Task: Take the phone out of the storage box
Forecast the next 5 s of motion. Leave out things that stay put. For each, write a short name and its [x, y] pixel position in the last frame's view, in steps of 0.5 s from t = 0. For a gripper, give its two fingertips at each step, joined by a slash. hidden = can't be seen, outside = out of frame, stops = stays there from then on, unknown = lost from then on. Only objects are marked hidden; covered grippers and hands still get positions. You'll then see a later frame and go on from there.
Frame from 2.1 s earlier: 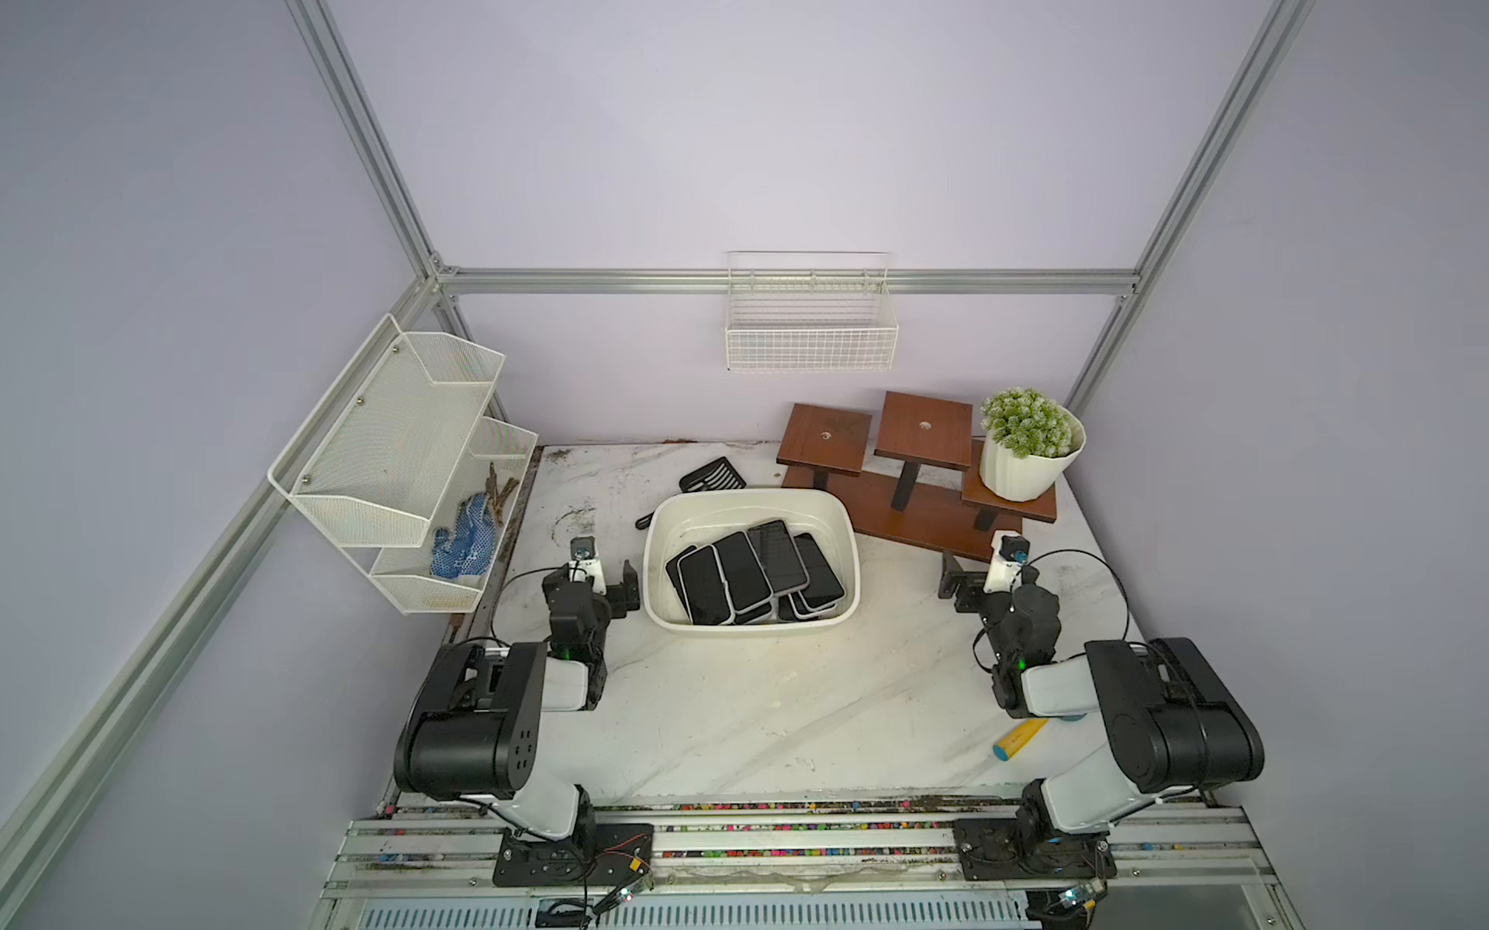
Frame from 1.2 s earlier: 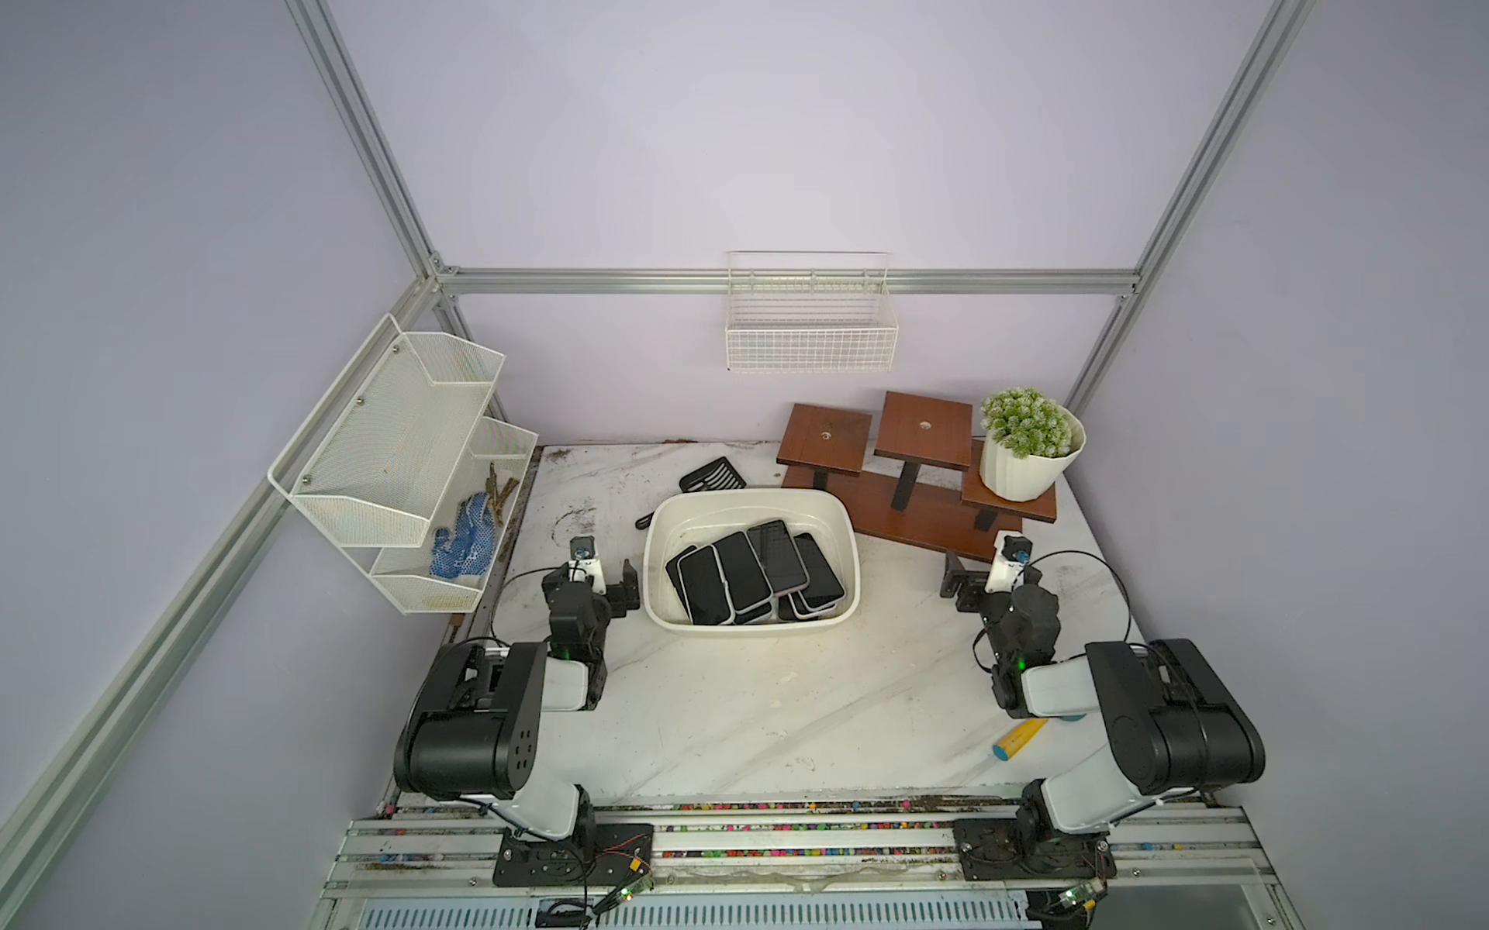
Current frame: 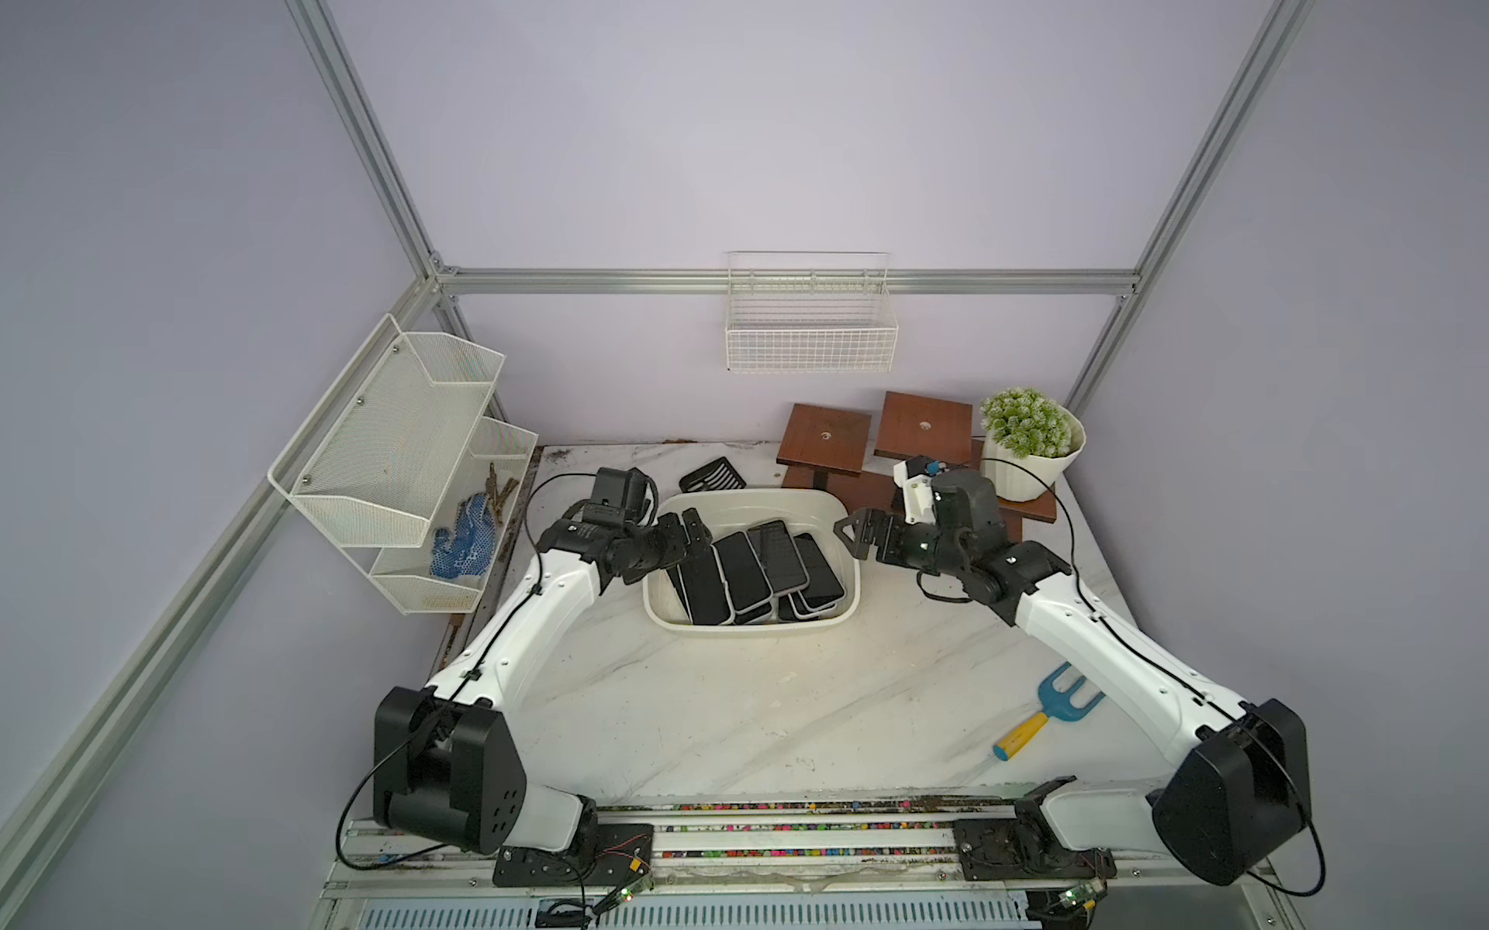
black phone with white rim: [705, 586] [705, 586] [705, 586] [705, 586] [705, 586] [706, 586] [712, 585] [714, 589] [708, 647] [702, 694] [702, 707]
robot's left gripper: [661, 558]/[711, 536] [688, 585]/[738, 558] [680, 597]/[731, 572] [681, 597]/[730, 573] [687, 600]/[733, 578] [691, 597]/[727, 580] [697, 585]/[734, 568] [699, 577]/[738, 560] [697, 607]/[742, 596] [683, 697]/[733, 693] [684, 700]/[731, 694]
robot's right gripper: [836, 526]/[881, 536] [825, 526]/[873, 529] [819, 541]/[864, 548] [825, 538]/[870, 547] [833, 532]/[879, 545] [833, 534]/[880, 549] [829, 530]/[875, 545] [827, 532]/[872, 546] [810, 559]/[851, 568] [797, 615]/[829, 602] [798, 702]/[819, 648]

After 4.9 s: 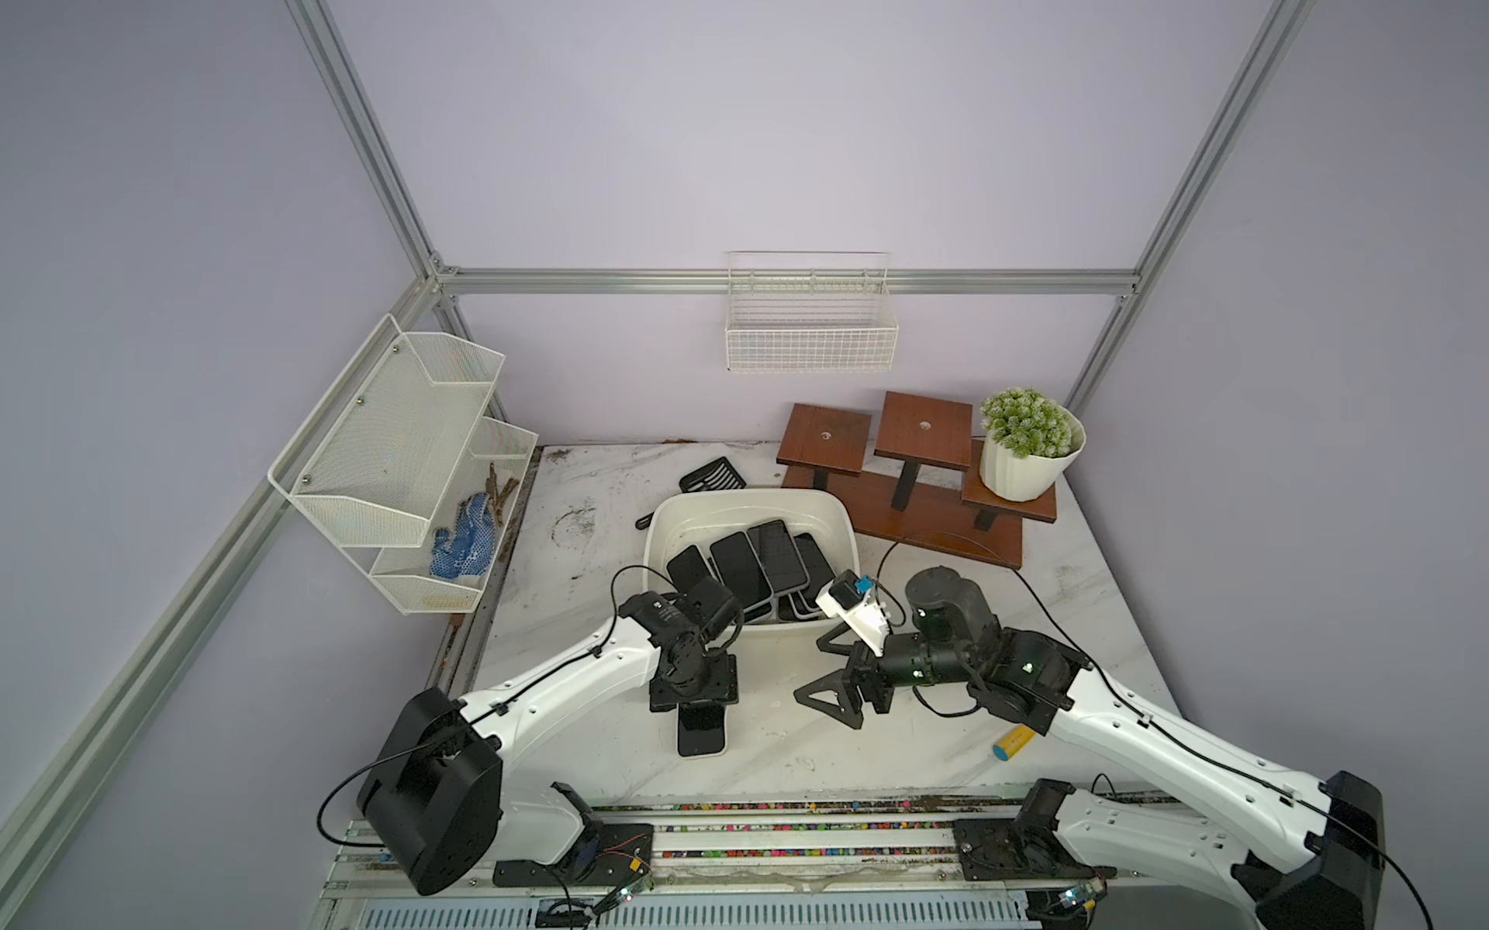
robot's left gripper: [681, 702]/[729, 696] [689, 692]/[735, 690] [694, 687]/[744, 689] [689, 684]/[747, 687] [685, 684]/[748, 681] [662, 603]/[726, 585] [681, 605]/[737, 580] [699, 594]/[750, 568] [692, 563]/[734, 540] [701, 555]/[740, 534] [702, 553]/[739, 533]
robot's right gripper: [797, 695]/[818, 646] [799, 698]/[823, 642] [800, 689]/[828, 635] [801, 690]/[830, 637] [800, 673]/[836, 629] [783, 641]/[826, 613] [799, 610]/[846, 593] [807, 607]/[848, 603] [768, 618]/[790, 629] [749, 593]/[769, 607] [761, 593]/[783, 606]

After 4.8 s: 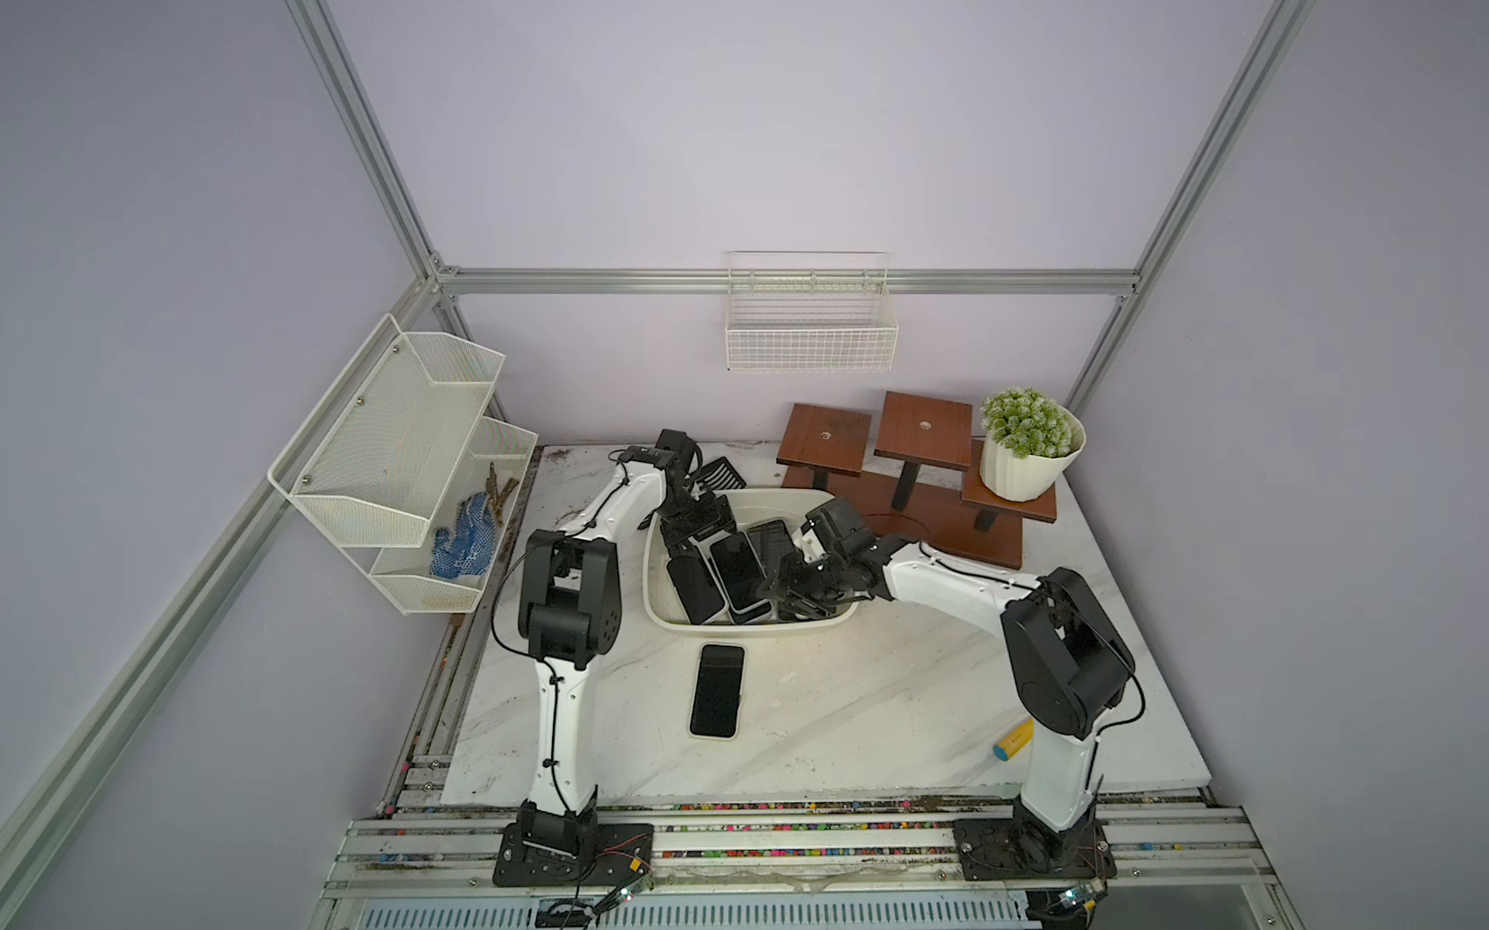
black phone with white rim: [738, 570] [738, 570] [731, 565] [740, 560] [748, 549] [754, 534] [756, 541] [775, 602] [787, 655] [806, 662] [810, 660]
robot's left gripper: [701, 553]/[739, 533] [702, 553]/[740, 533] [707, 555]/[743, 535] [707, 555]/[746, 533] [726, 555]/[756, 519] [756, 530]/[766, 505] [761, 512]/[763, 507] [784, 553]/[786, 549] [802, 629]/[805, 626] [825, 631]/[828, 628] [831, 623]/[834, 621]
robot's right gripper: [759, 593]/[781, 605] [756, 595]/[775, 606] [751, 585]/[758, 591] [750, 579]/[755, 584] [770, 557]/[774, 561] [773, 560]/[776, 564] [783, 558]/[788, 568] [791, 574]/[804, 585] [819, 635]/[834, 641] [827, 661]/[833, 671] [820, 659]/[821, 662]

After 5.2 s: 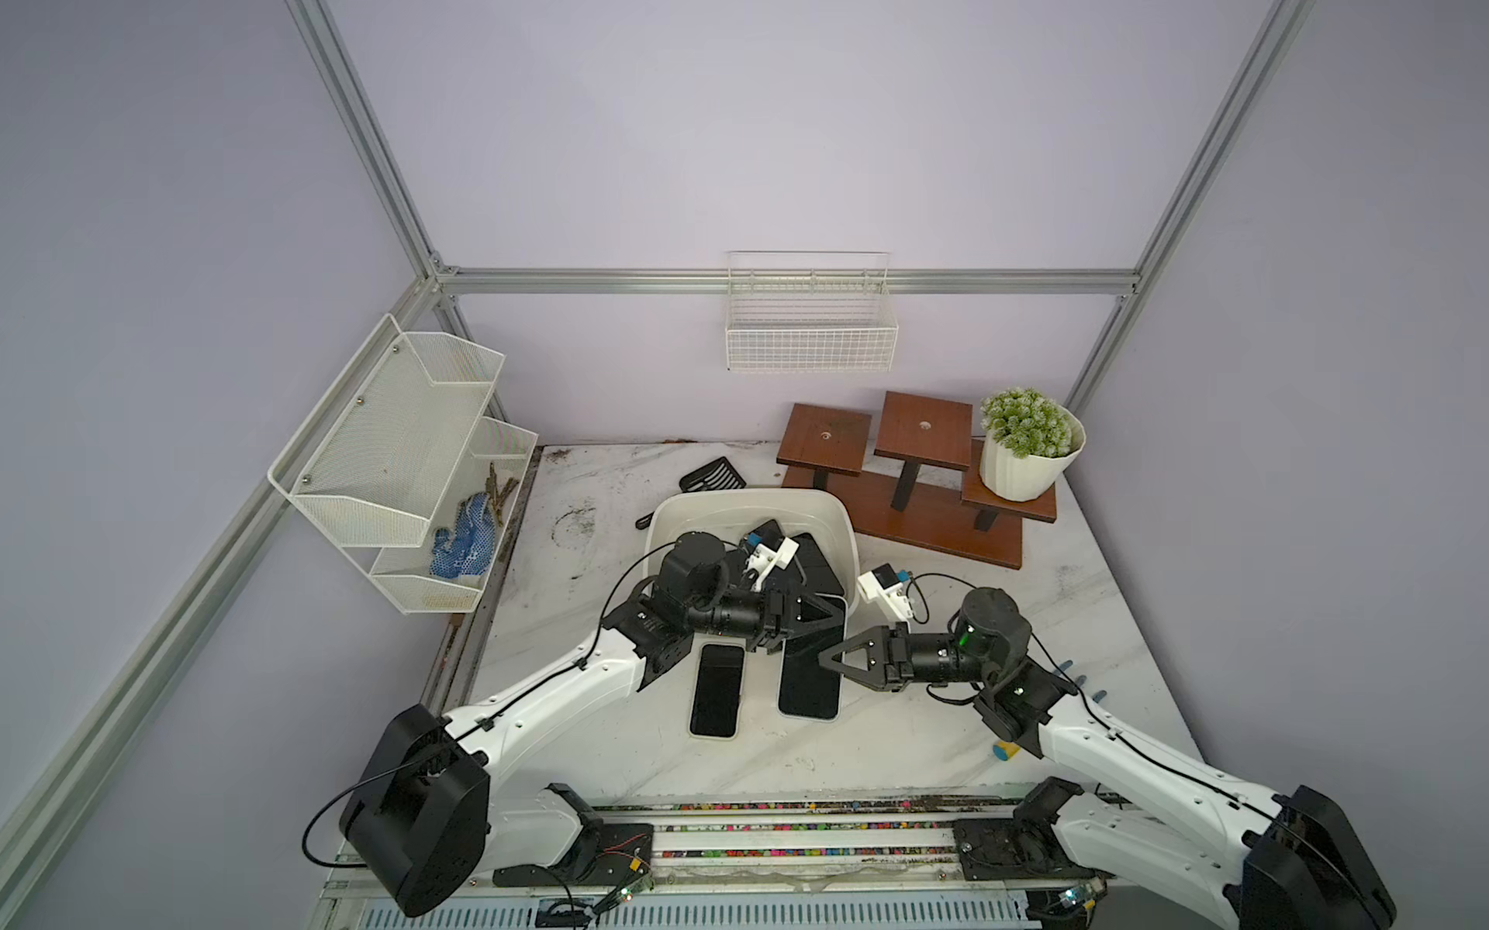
black phone with white rim: [810, 658] [827, 680] [812, 719] [779, 708] [759, 716] stops
robot's left gripper: [825, 632]/[841, 617] [723, 622]/[770, 604] [660, 617]/[719, 604] [654, 614]/[713, 600] [647, 612]/[707, 598] [645, 610]/[704, 597] [652, 610]/[711, 596] [659, 609]/[717, 593] [660, 599]/[716, 581] stops
robot's right gripper: [821, 659]/[821, 662] [838, 686]/[841, 688] [820, 723]/[824, 725] [781, 708]/[786, 711] [763, 713]/[769, 715] [766, 707]/[790, 716] [785, 672]/[821, 679] [780, 565]/[831, 571] [780, 572]/[814, 581] [779, 572]/[810, 582] [777, 571]/[798, 578]

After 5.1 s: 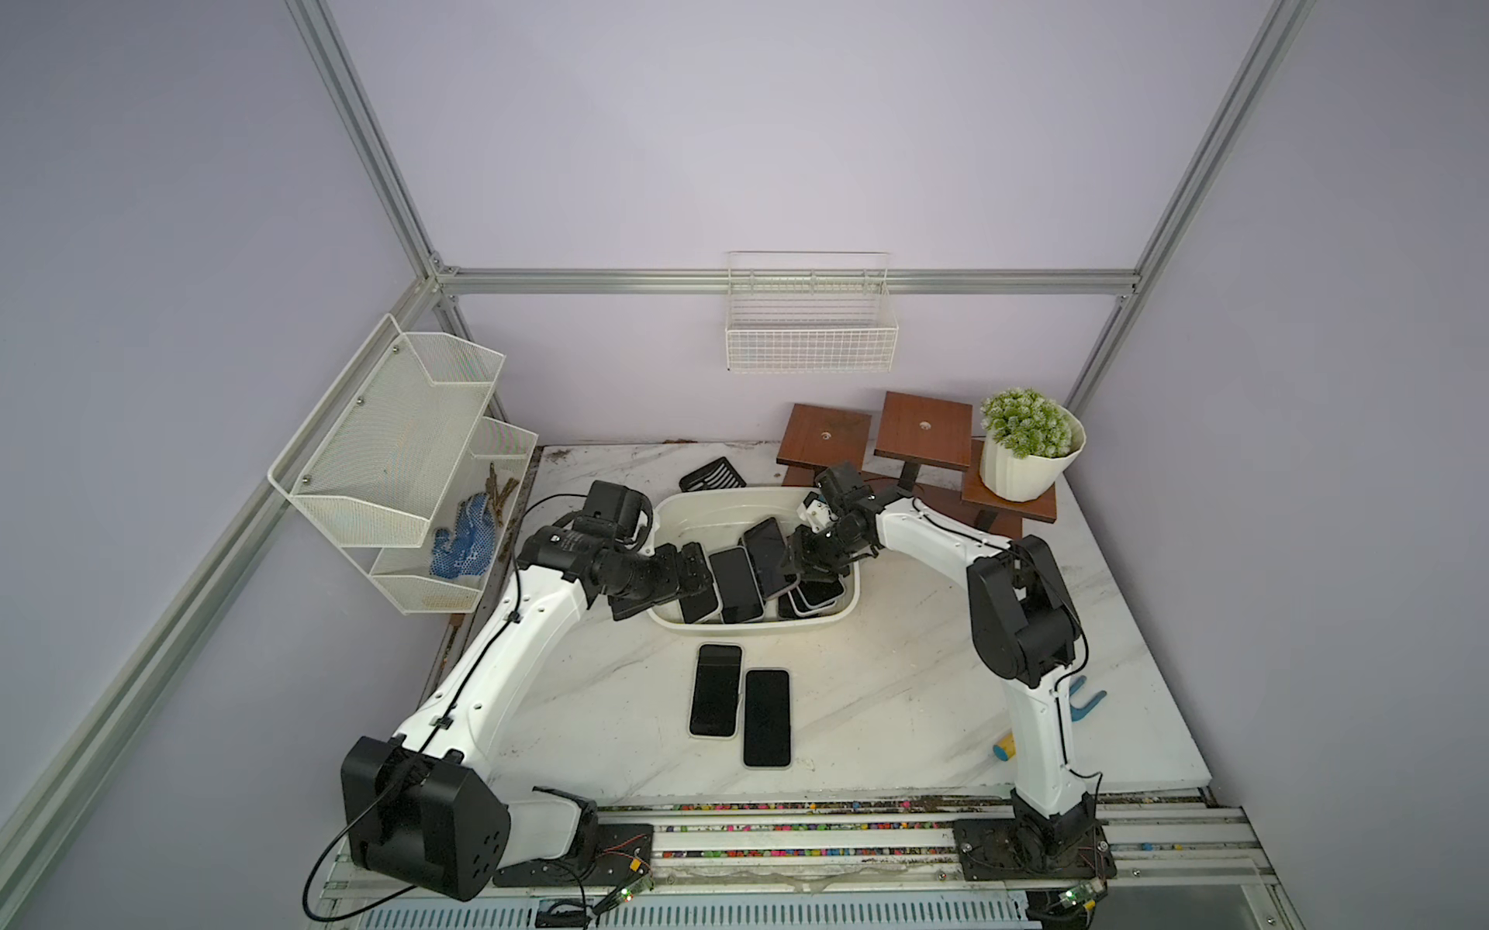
black phone with beige rim: [770, 558] [763, 554] [780, 537] [802, 534] [830, 593] [862, 674] [862, 713] [843, 727] [821, 721] [809, 714] [808, 716]
robot's left gripper: [656, 599]/[711, 579] [650, 600]/[704, 579] [662, 597]/[713, 574] [705, 583]/[739, 553] [728, 589]/[755, 560] [743, 622]/[773, 596] [741, 630]/[773, 605] [742, 635]/[775, 611] [738, 641]/[773, 616] stops
robot's right gripper: [776, 570]/[794, 577] [771, 564]/[776, 567] [787, 556]/[793, 559] [810, 538]/[814, 540] [845, 605]/[849, 608] [876, 696]/[880, 699] [874, 729]/[878, 732] [852, 740]/[857, 743] [832, 739]/[837, 741] [816, 733]/[822, 735] [813, 733]/[835, 743]

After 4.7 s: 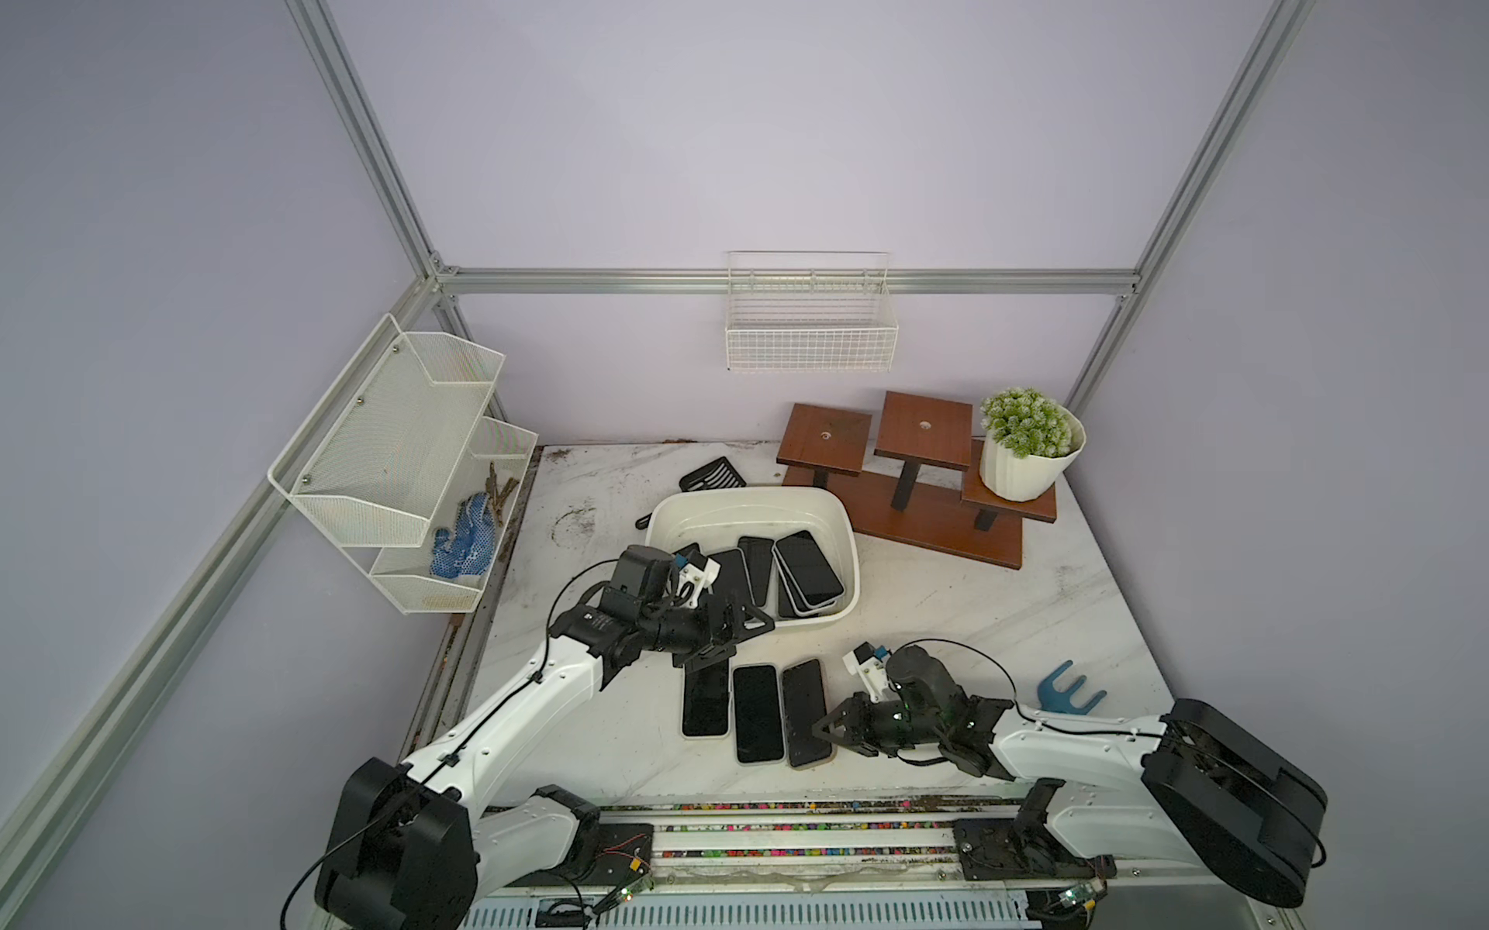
robot's left gripper: [736, 649]/[772, 624] [736, 648]/[773, 624] [725, 604]/[766, 583] [655, 603]/[706, 578] [619, 627]/[674, 598] [612, 645]/[668, 615] stops
robot's right gripper: [815, 731]/[820, 734] [818, 729]/[845, 739] [833, 664]/[876, 668] [742, 598]/[786, 596] [693, 575]/[728, 576] [682, 551]/[711, 555] [684, 578]/[713, 582] [683, 587]/[706, 594] [672, 582]/[688, 590] [659, 591]/[674, 599] [657, 590]/[676, 598]

